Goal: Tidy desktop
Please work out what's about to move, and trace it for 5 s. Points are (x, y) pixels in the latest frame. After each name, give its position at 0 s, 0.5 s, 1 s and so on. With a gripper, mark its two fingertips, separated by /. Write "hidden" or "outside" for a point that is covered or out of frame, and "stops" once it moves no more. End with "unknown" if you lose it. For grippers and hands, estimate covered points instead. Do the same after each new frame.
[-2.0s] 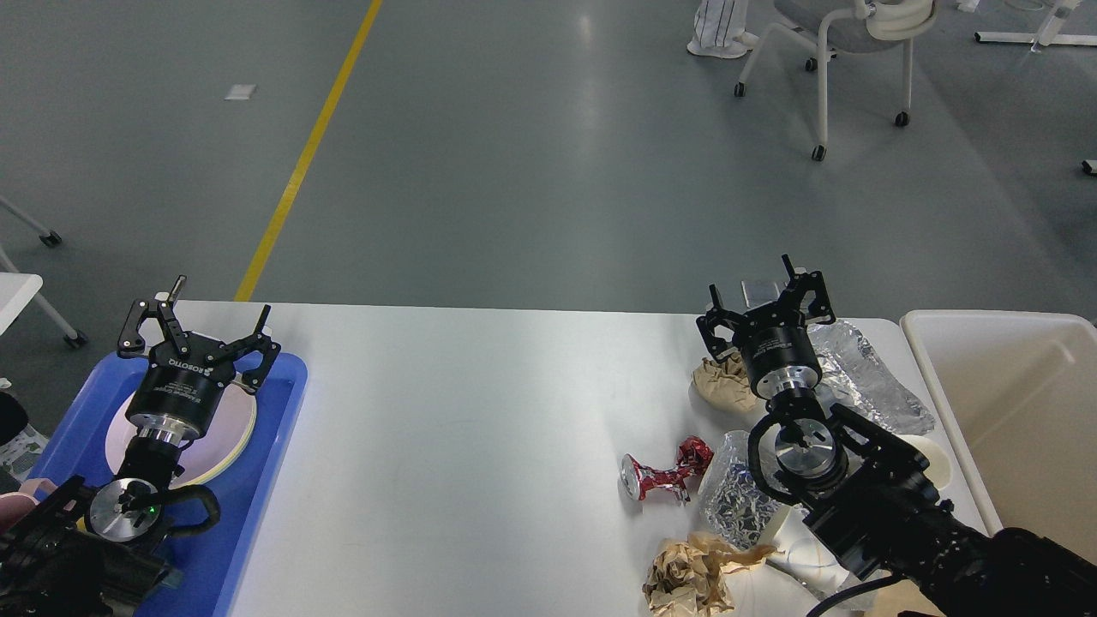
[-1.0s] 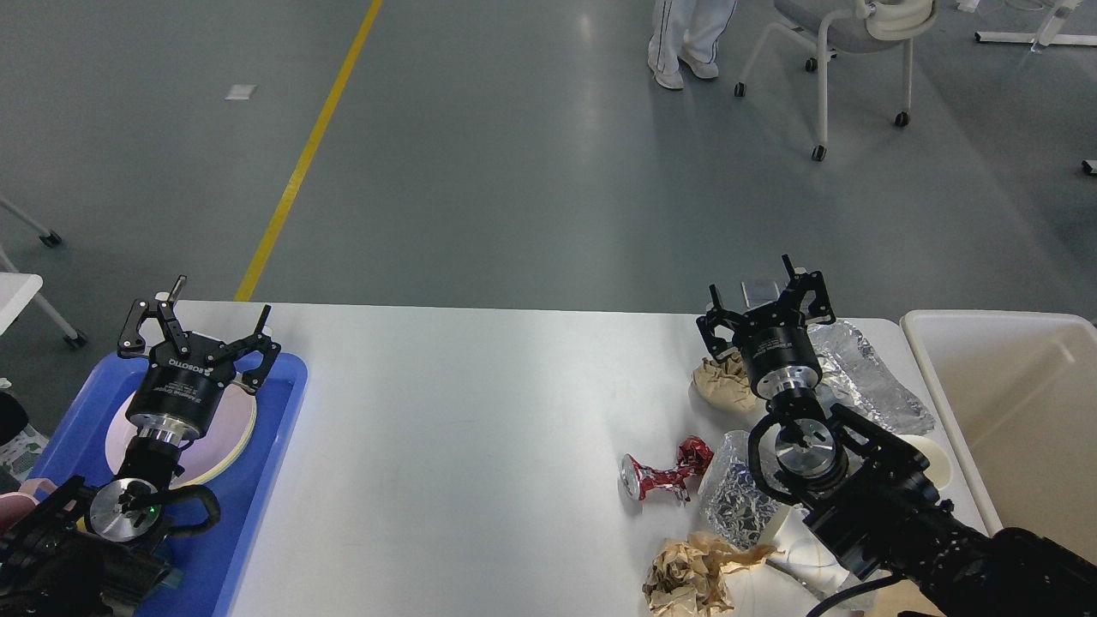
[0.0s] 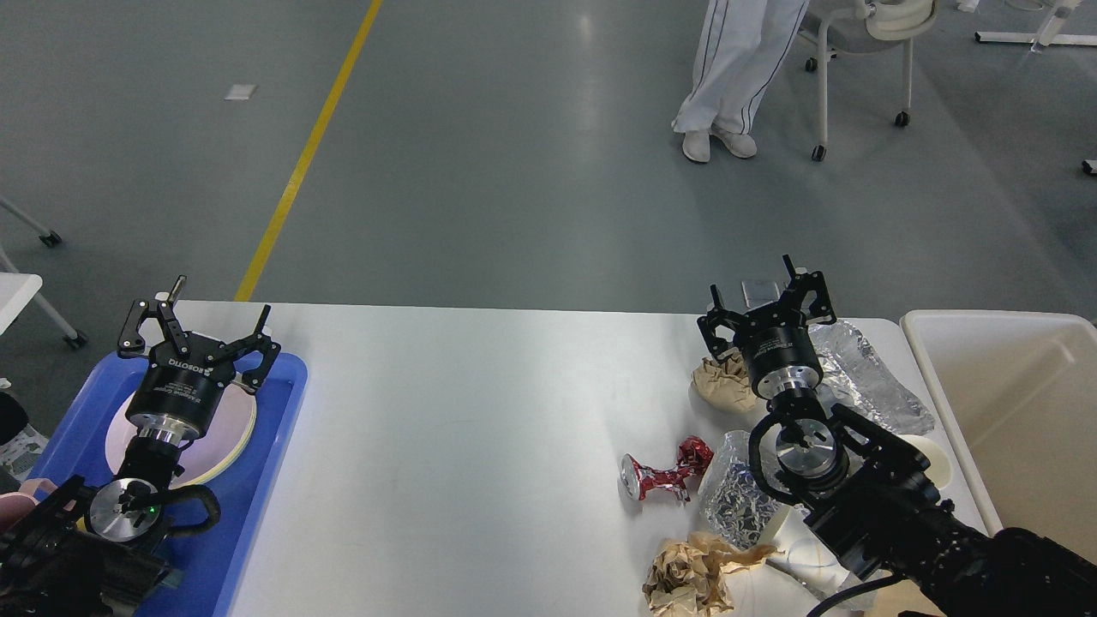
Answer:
robot's right gripper: (778, 253)/(713, 281) (785, 252)/(720, 280) (798, 221)/(736, 256) (810, 77)/(773, 141) (768, 8)/(773, 76) (764, 126)/(804, 173) (728, 176)/(772, 225) (760, 346)/(837, 373) (790, 375)/(874, 402) (997, 534)/(1095, 584) outside

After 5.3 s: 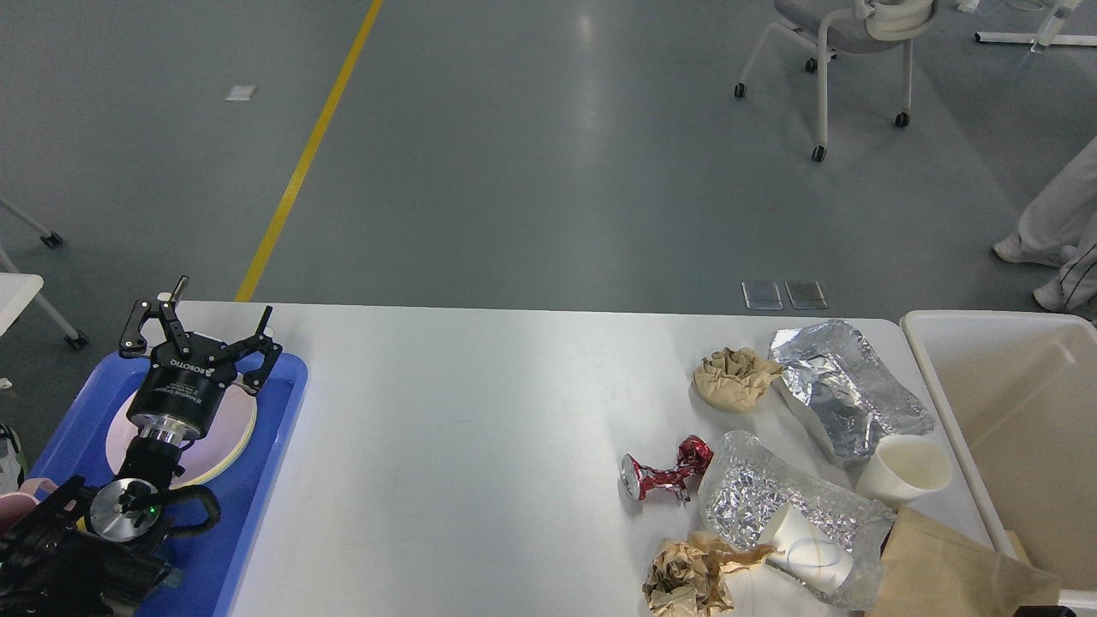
brown paper bag: (960, 593) (963, 603) (960, 590) (942, 472) (925, 355) (785, 305) (700, 319) (731, 322) (813, 300) (926, 309) (1051, 347)
white paper cup: (903, 470) (903, 470) (899, 468) (879, 461) (859, 455) (847, 450) stops
silver foil container: (850, 389) (850, 389) (849, 387) (842, 378) (835, 368) stops
robot's right gripper: outside outside outside outside (1013, 391)/(1013, 391) (817, 276)/(817, 276) (725, 314)/(725, 314) (748, 317)/(748, 317) (818, 298)/(818, 298) (979, 311)/(979, 311) outside

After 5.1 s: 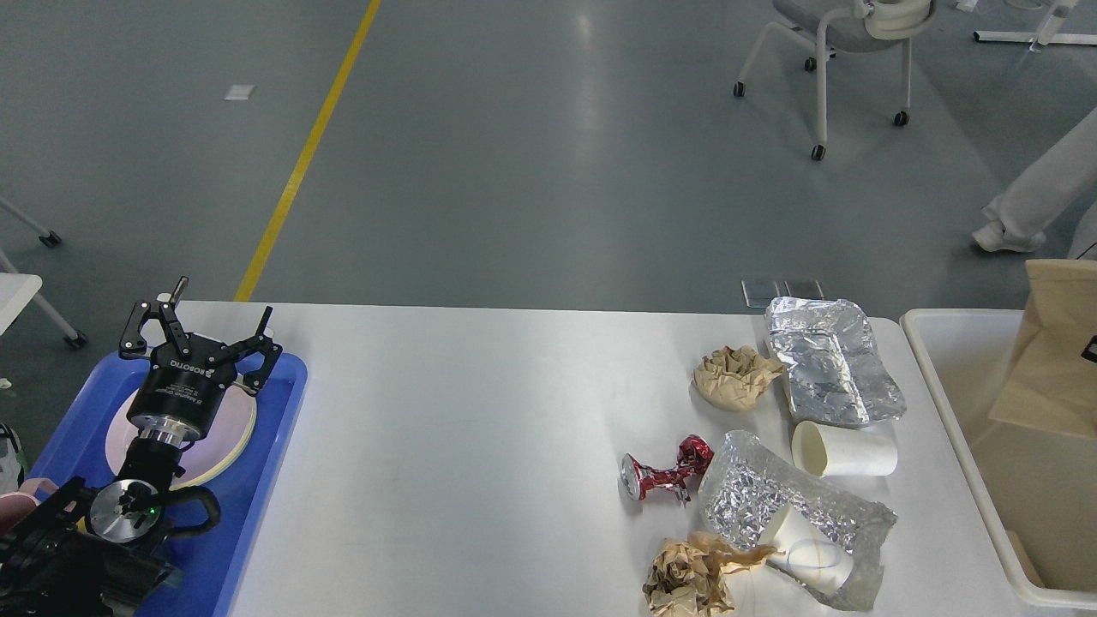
brown paper bag: (1076, 355) (1053, 418) (1029, 482) (1015, 519) stops
robot's right gripper: outside outside outside outside (1014, 287)/(1071, 340) (806, 256)/(863, 305) (697, 356)/(765, 396) (727, 380)/(792, 422) (762, 414)/(825, 458) (835, 493)/(898, 546) (849, 516)/(909, 570)

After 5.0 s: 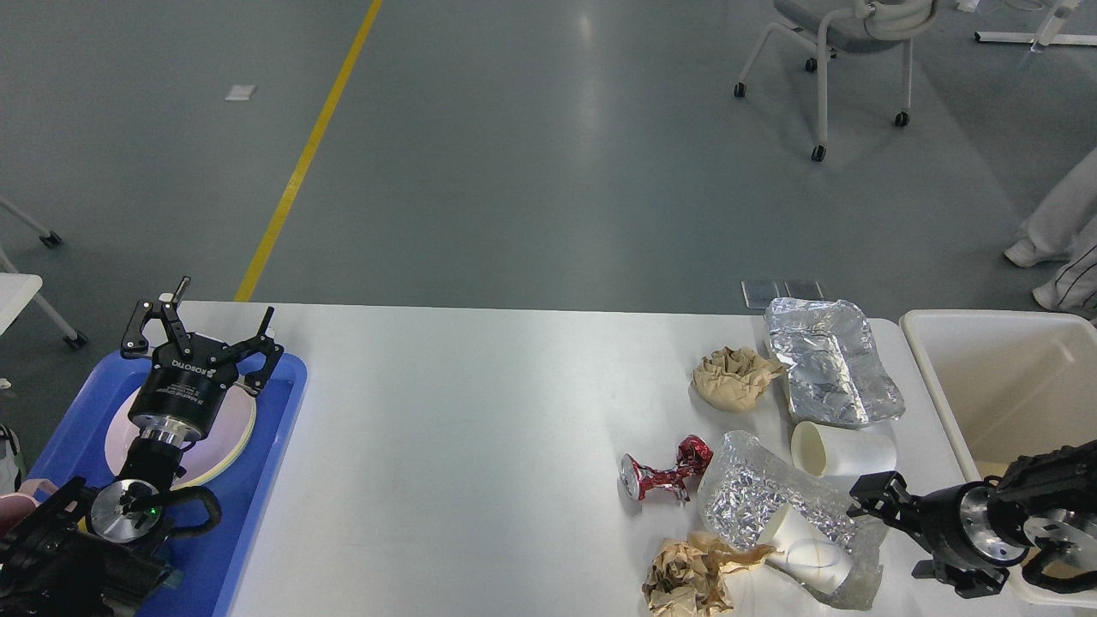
crumpled foil tray: (794, 519) (794, 519) (794, 521) (794, 522) (787, 525) (787, 499) (734, 410) (713, 359) (720, 339) (851, 334) (1025, 387)
white paper cup with line pattern: (806, 547) (806, 547) (803, 543) (801, 539) (794, 537) (789, 506) (735, 413) (709, 366) (708, 354) (811, 335) (990, 378)
robot's right gripper: (849, 517)/(909, 571) (848, 539)/(884, 574) (863, 555)/(863, 555) (859, 561)/(859, 561) (844, 568)/(844, 568) (865, 548)/(865, 548) (829, 408)/(829, 408) (766, 348)/(766, 348) (791, 342)/(791, 342) (927, 357)/(927, 357) outside

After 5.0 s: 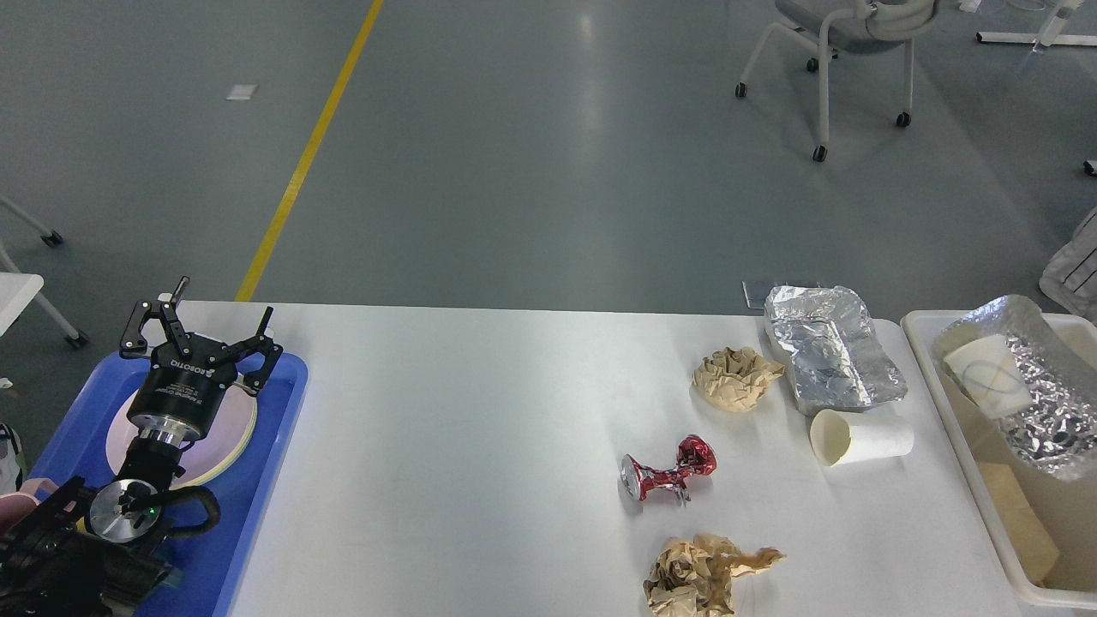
crumpled foil tray: (1025, 386) (1049, 445) hidden hidden hidden hidden hidden hidden hidden hidden hidden
white paper cup with line pattern: (989, 377) (1025, 438) hidden hidden hidden hidden hidden hidden hidden hidden hidden
crumpled brown paper scrap: (699, 576) (699, 576) (699, 576) (699, 576) (699, 576) (699, 576) (699, 576) (699, 576) (699, 576) (698, 579) (681, 594)
robot's right gripper: outside outside (1094, 472)/outside (995, 286)/(1038, 341) (769, 283)/(833, 318) (748, 385)/(820, 413) (755, 419)/(826, 449) (765, 469)/(836, 506) (721, 532)/(785, 581) (684, 554)/(745, 600) (638, 583)/outside

